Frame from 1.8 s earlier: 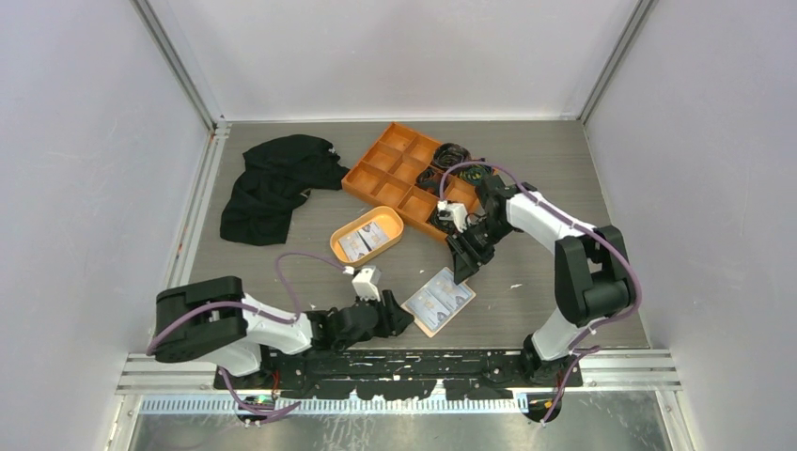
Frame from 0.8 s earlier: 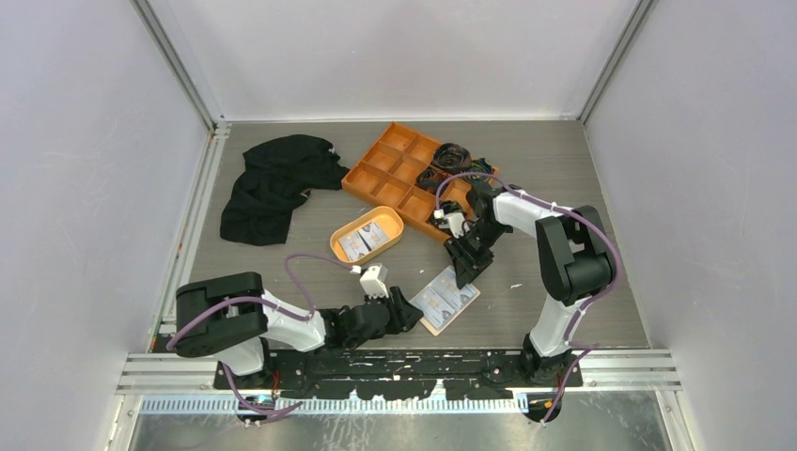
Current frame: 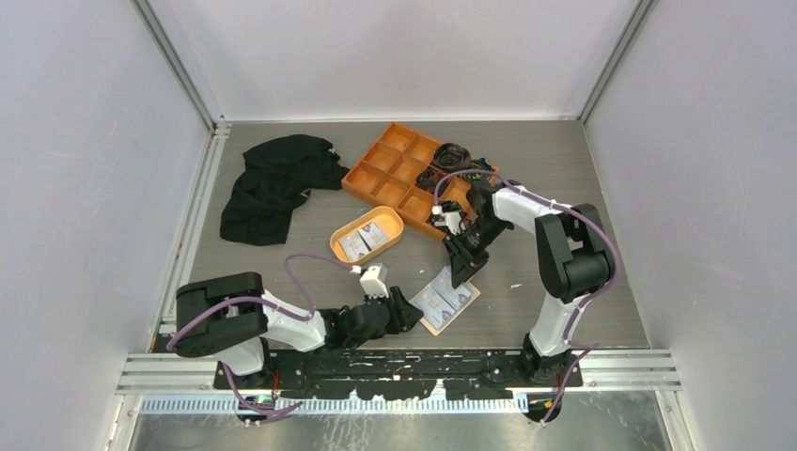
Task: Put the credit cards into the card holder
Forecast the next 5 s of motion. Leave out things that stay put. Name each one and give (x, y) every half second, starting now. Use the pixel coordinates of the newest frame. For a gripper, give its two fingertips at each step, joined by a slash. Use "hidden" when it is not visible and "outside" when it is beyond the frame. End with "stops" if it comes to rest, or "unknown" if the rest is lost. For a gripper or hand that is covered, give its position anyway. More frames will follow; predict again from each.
robot's left gripper: (410, 312)/(422, 311) (403, 312)/(416, 312) (402, 311)/(416, 313) (403, 307)/(417, 311) (403, 308)/(418, 312) (404, 311)/(419, 315) (419, 303)/(431, 307) (426, 301)/(438, 304) stops

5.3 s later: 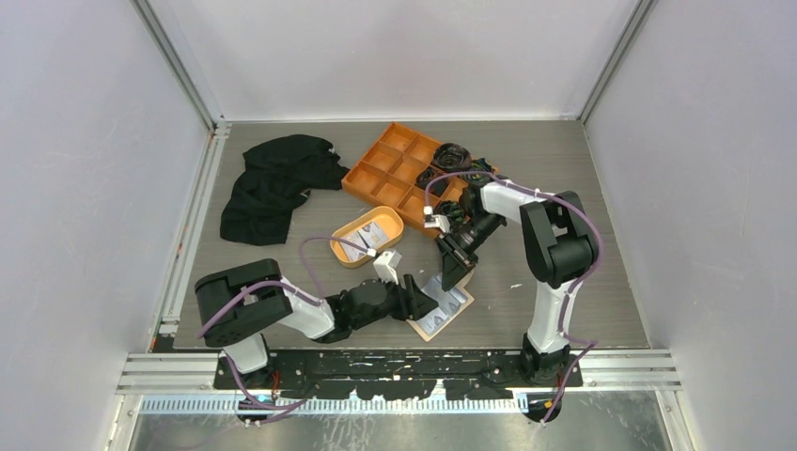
beige card holder with blue sleeves: (440, 306) (440, 306) (440, 306) (440, 306) (440, 306) (440, 306) (440, 306) (441, 306) (447, 305) (454, 301) (454, 300)
robot's right gripper: (443, 290)/(446, 289) (438, 297)/(441, 296) (436, 306)/(439, 304) (438, 299)/(441, 292) (437, 318)/(439, 294) (432, 318)/(437, 292) (433, 312)/(437, 293) (438, 300)/(443, 284) (434, 292)/(442, 268) (449, 320)/(445, 305) (440, 315)/(438, 309)

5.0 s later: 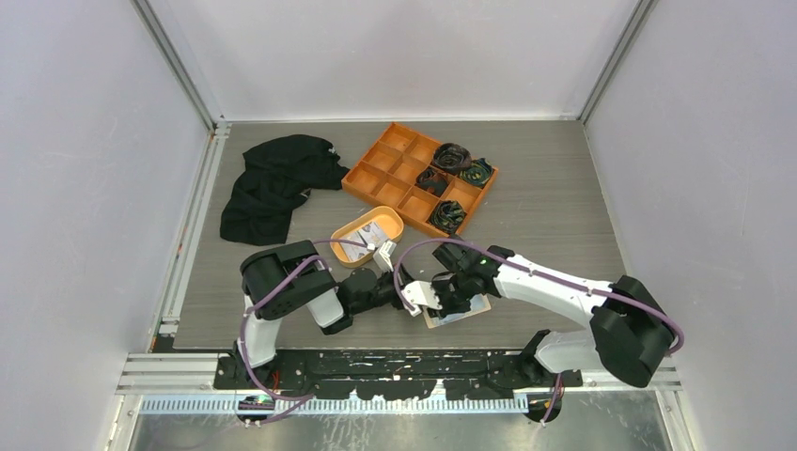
robot's left gripper: (436, 293)/(437, 293) (435, 294)/(436, 293) (435, 293)/(436, 293) (437, 293)/(438, 293) (439, 294)/(439, 293) (438, 294)/(438, 294) (437, 294)/(439, 294) (438, 293)/(438, 293) (438, 294)/(438, 294) (434, 292)/(437, 291) (392, 263)/(408, 266)
robot's right gripper: (440, 314)/(438, 309) (442, 308)/(441, 306) (453, 297)/(452, 295) (437, 301)/(436, 298) (435, 306)/(434, 304) (437, 304)/(437, 302) (448, 296)/(448, 294) (464, 279)/(464, 276) (446, 298)/(445, 293) (467, 268)/(468, 263) (440, 257)/(451, 221)

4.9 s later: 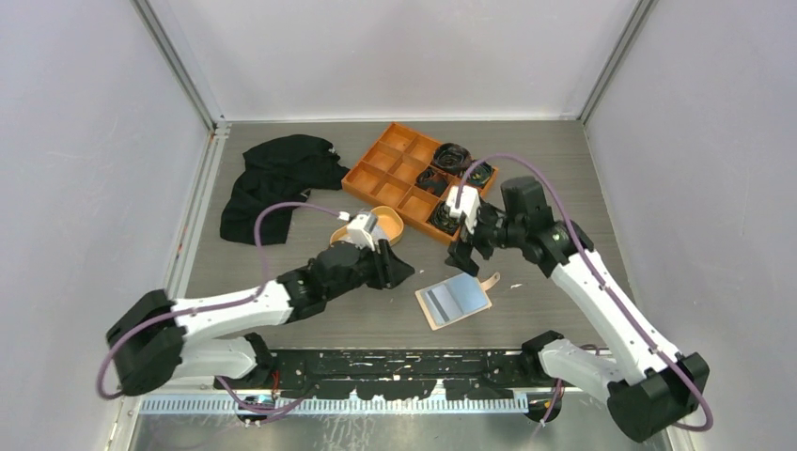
robot's left gripper: (401, 267)/(412, 268) (337, 255)/(371, 258) (317, 262)/(343, 258) (323, 261)/(340, 255) (334, 260)/(342, 257) (337, 258)/(341, 257) stops
robot's right gripper: (446, 260)/(458, 224) (433, 263)/(445, 240) (373, 243)/(390, 227) (356, 235)/(373, 230) (349, 241)/(361, 239) (345, 236)/(353, 238) (338, 242)/(343, 244) (350, 242)/(356, 241) (354, 253)/(359, 253) (356, 252)/(357, 252) (359, 244)/(362, 245)

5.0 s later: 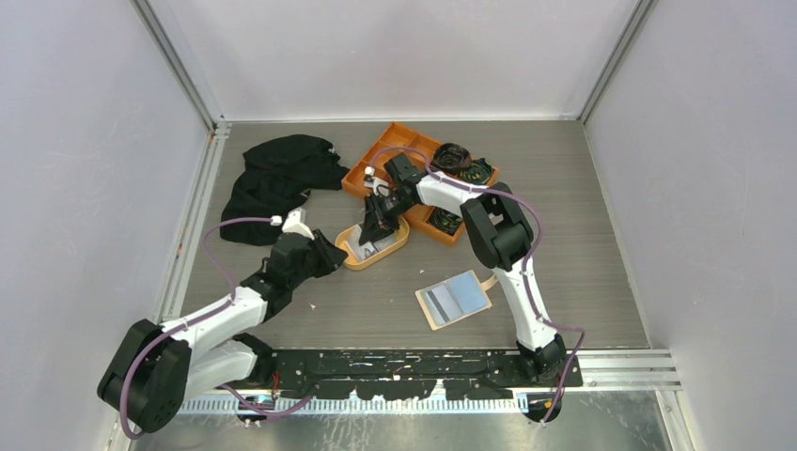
black credit card: (370, 235) (372, 235) (373, 235) (382, 239) (392, 244) (400, 247) (405, 249) (408, 255) (412, 270) (422, 277) (443, 273)
robot's left gripper: (340, 255)/(345, 253) (339, 254)/(345, 252) (339, 255)/(345, 253) (339, 257)/(345, 255) (346, 265)/(358, 262) (385, 282)/(393, 292) (412, 265)/(419, 273) (410, 265)/(411, 265) (407, 287)/(407, 288) (411, 291)/(412, 292) (379, 287)/(395, 300)
robot's right gripper: (360, 244)/(363, 245) (362, 243)/(365, 244) (368, 243)/(370, 244) (375, 233)/(376, 233) (386, 230)/(387, 230) (412, 249)/(412, 249) (411, 249)/(411, 249) (415, 260)/(413, 253) (424, 281)/(418, 257) (416, 270)/(416, 269) (442, 254)/(442, 254)

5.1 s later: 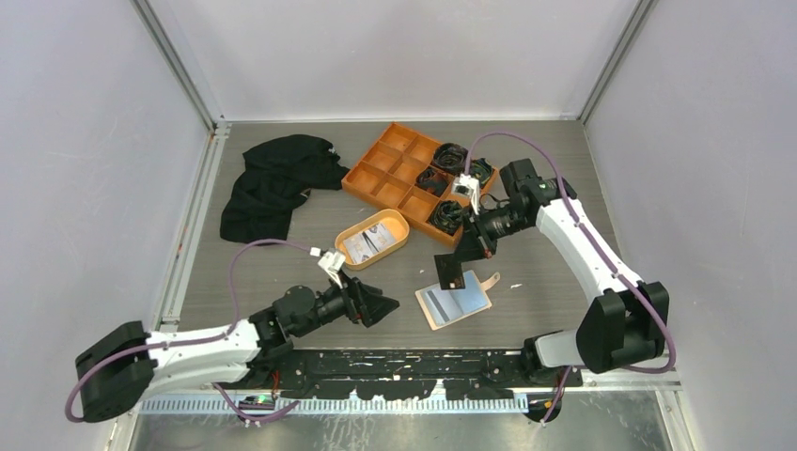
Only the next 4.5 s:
black credit card: (450, 272) (460, 282) (464, 286) (466, 288) (468, 289) (468, 290) (467, 290) (459, 289) (451, 290) (445, 292)
robot's left gripper: (382, 291)/(398, 301) (401, 313)/(415, 321) (400, 308)/(415, 316) (400, 308)/(415, 315) (401, 309)/(416, 317) (413, 309)/(428, 313) (411, 305)/(429, 305) (408, 308)/(425, 310) (410, 308)/(426, 310) (403, 307)/(417, 309)
robot's right gripper: (451, 260)/(451, 259) (461, 272)/(461, 272) (465, 275)/(465, 275) (466, 276)/(466, 276) (467, 277)/(467, 277) (466, 277)/(466, 277) (466, 276)/(466, 276) (459, 278)/(459, 278) (454, 276)/(454, 276) (442, 281)/(442, 281)

